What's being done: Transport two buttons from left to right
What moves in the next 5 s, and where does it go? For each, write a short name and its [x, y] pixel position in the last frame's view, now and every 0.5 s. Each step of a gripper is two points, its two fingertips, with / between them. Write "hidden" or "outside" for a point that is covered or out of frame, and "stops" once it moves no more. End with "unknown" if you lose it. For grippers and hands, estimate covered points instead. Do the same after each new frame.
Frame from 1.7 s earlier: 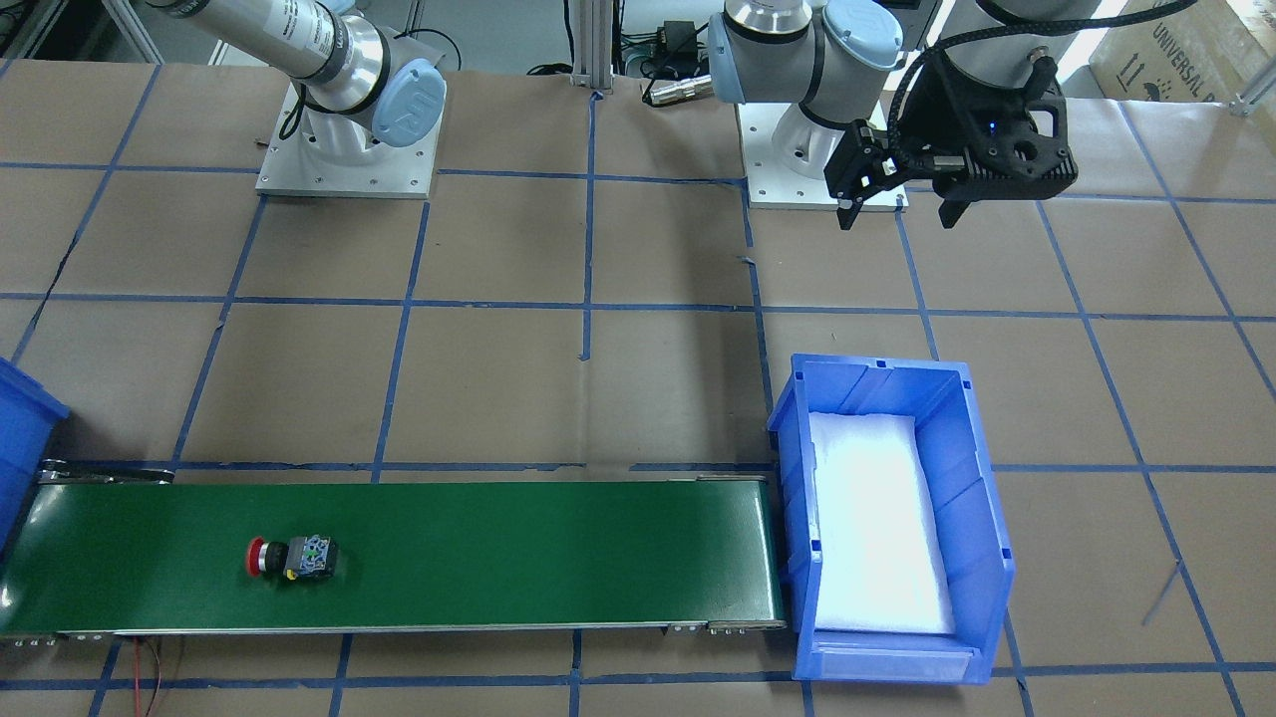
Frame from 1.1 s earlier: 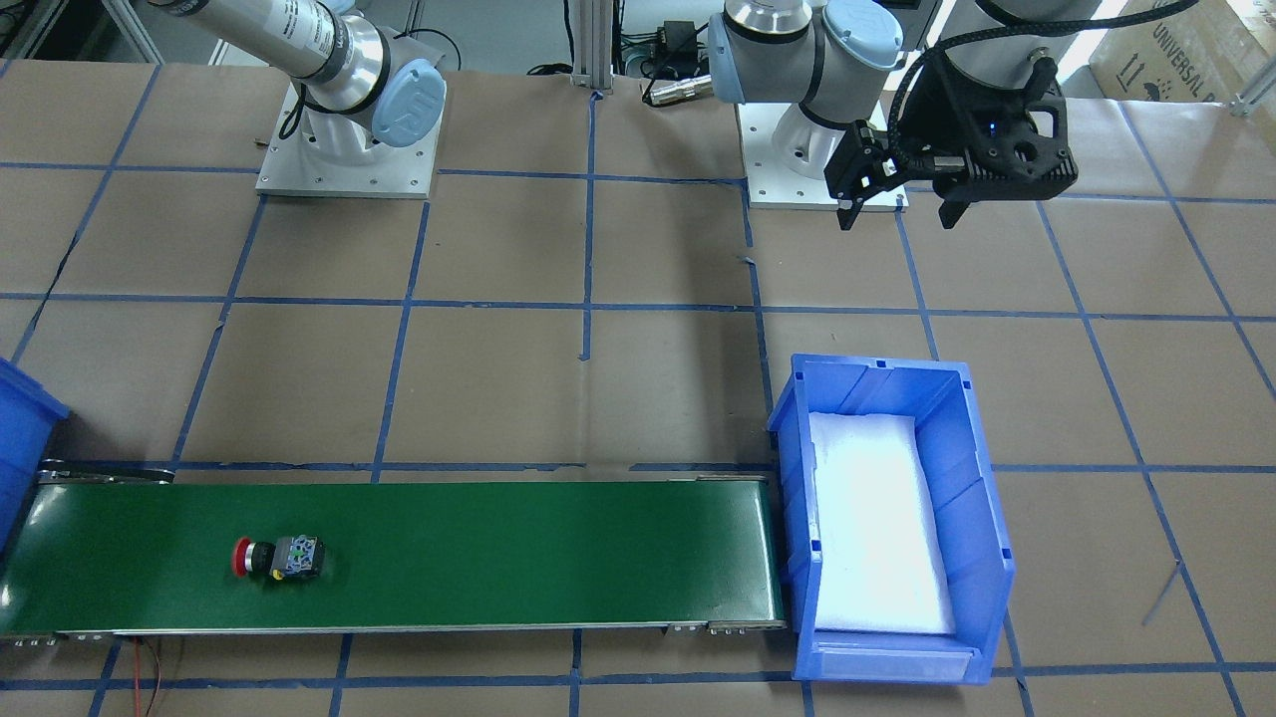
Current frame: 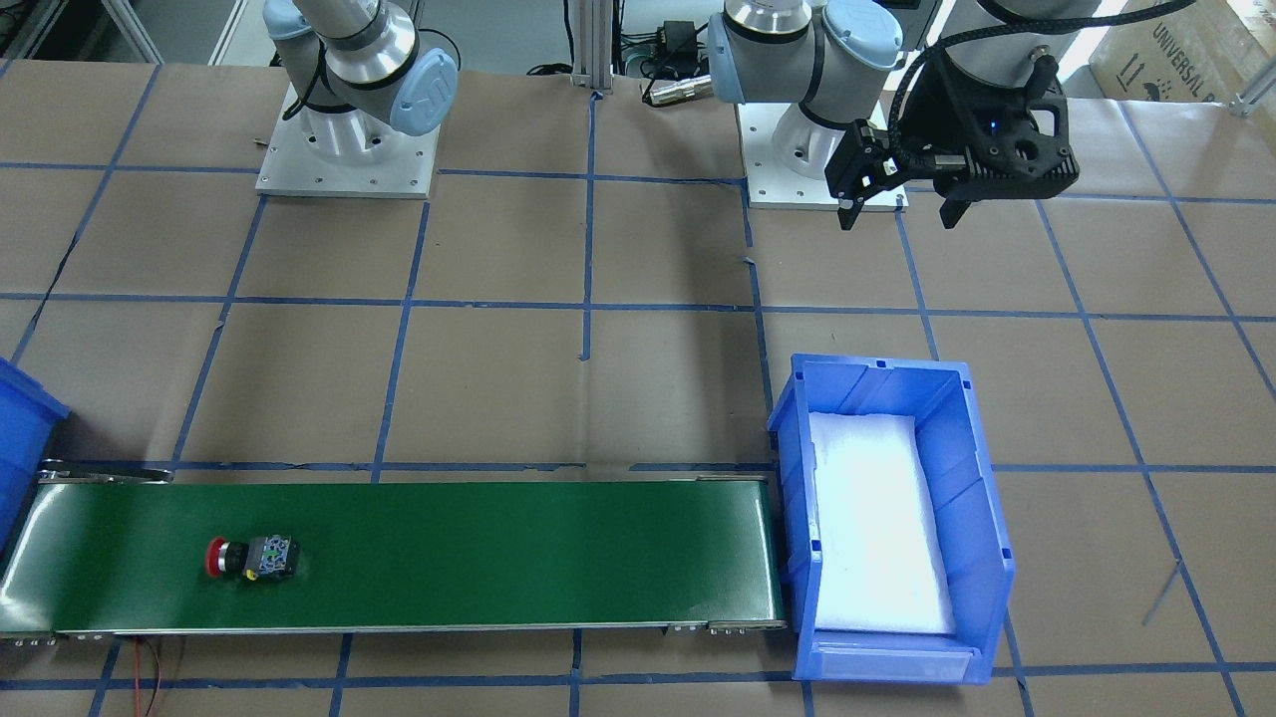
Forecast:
red-capped black push button: [251, 558] [240, 558] [229, 558] [217, 558] [204, 558] [194, 558] [183, 558] [171, 558] [160, 558] [141, 555] [122, 553]
robot's right gripper: outside [110, 422]/outside [159, 441]/[61, 497] [132, 494]/[49, 573] [164, 529]/[92, 614] [187, 524]/[120, 605] [199, 510]/[136, 587] [195, 513]/[138, 583] [183, 525]/[144, 573] [134, 542]/[120, 558] [86, 551]/[75, 563]

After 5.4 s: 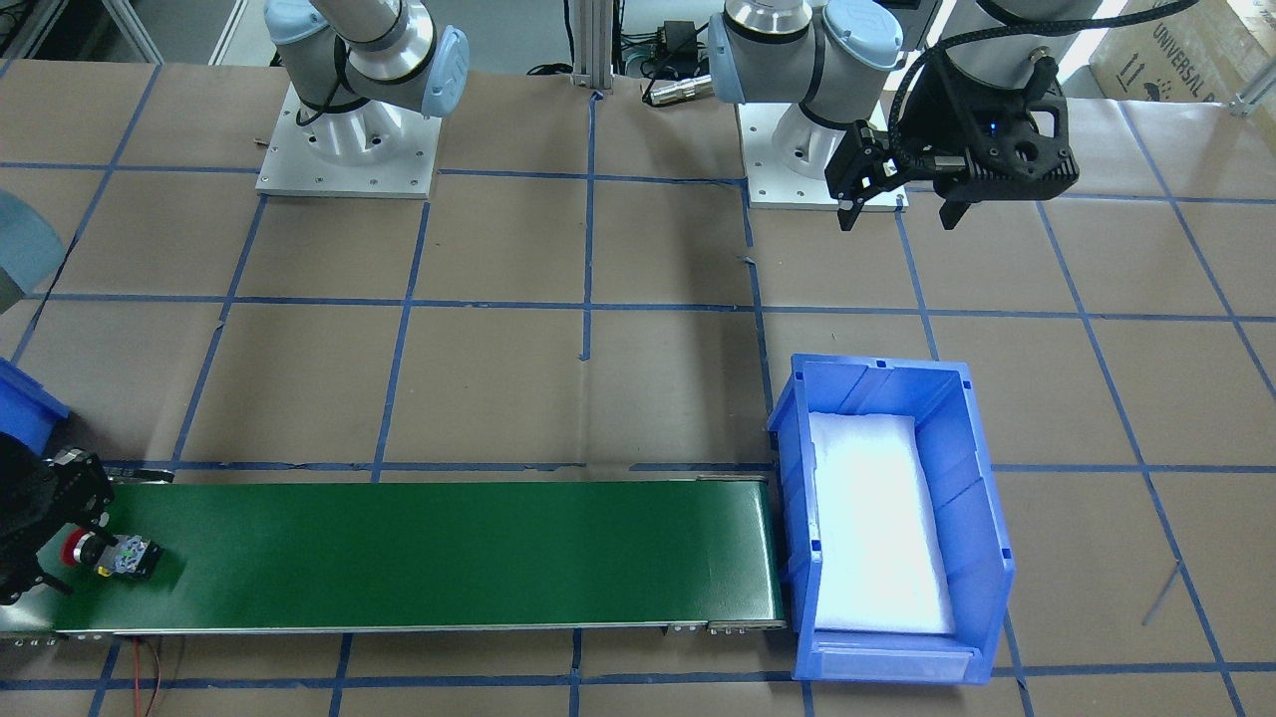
red-capped black push button: [112, 552] [98, 552] [85, 551] [72, 548] [58, 544] [33, 539] [4, 534] hidden hidden hidden hidden
robot's right gripper: [105, 548]/[70, 586] [89, 525]/[16, 605] [94, 523]/[23, 603] [102, 519]/[33, 597] [73, 514]/[18, 572] [31, 520]/outside outside outside outside outside outside

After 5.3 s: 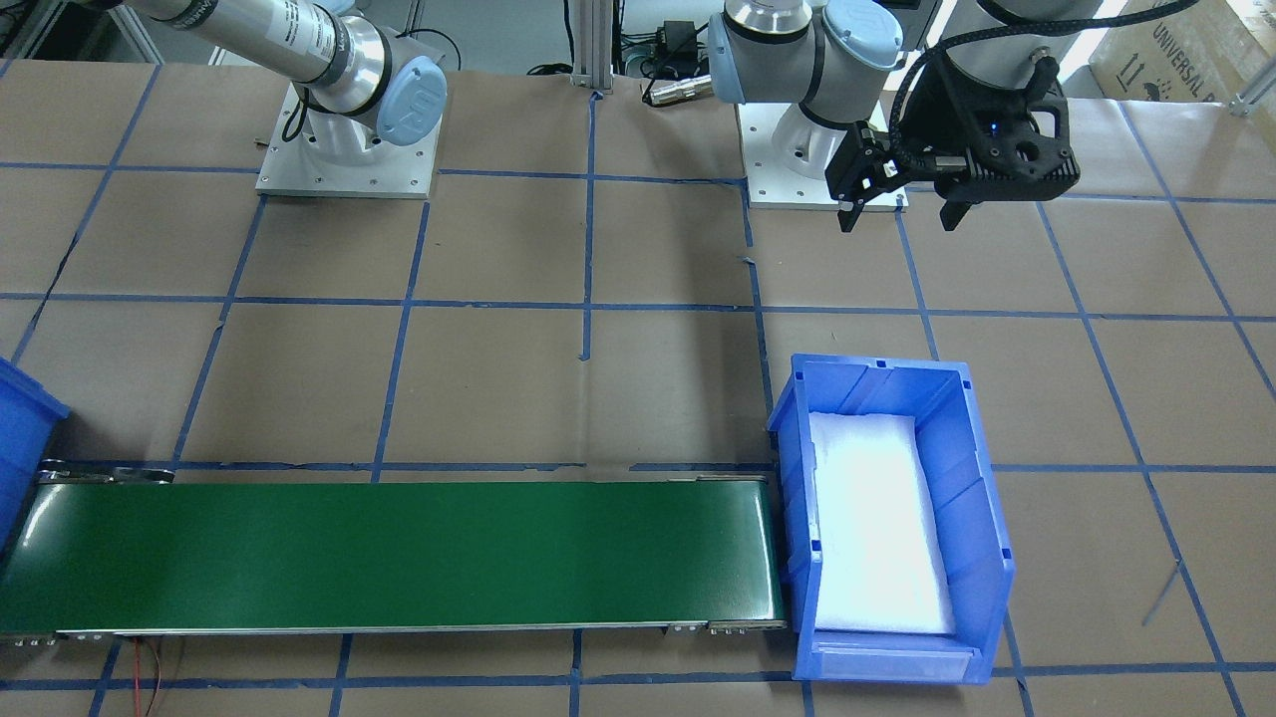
robot's right gripper: outside outside outside outside outside outside [37, 401]/outside [166, 364]/[42, 383] [302, 327]/[182, 335] [328, 310]/[212, 315] [360, 310]/[250, 317]

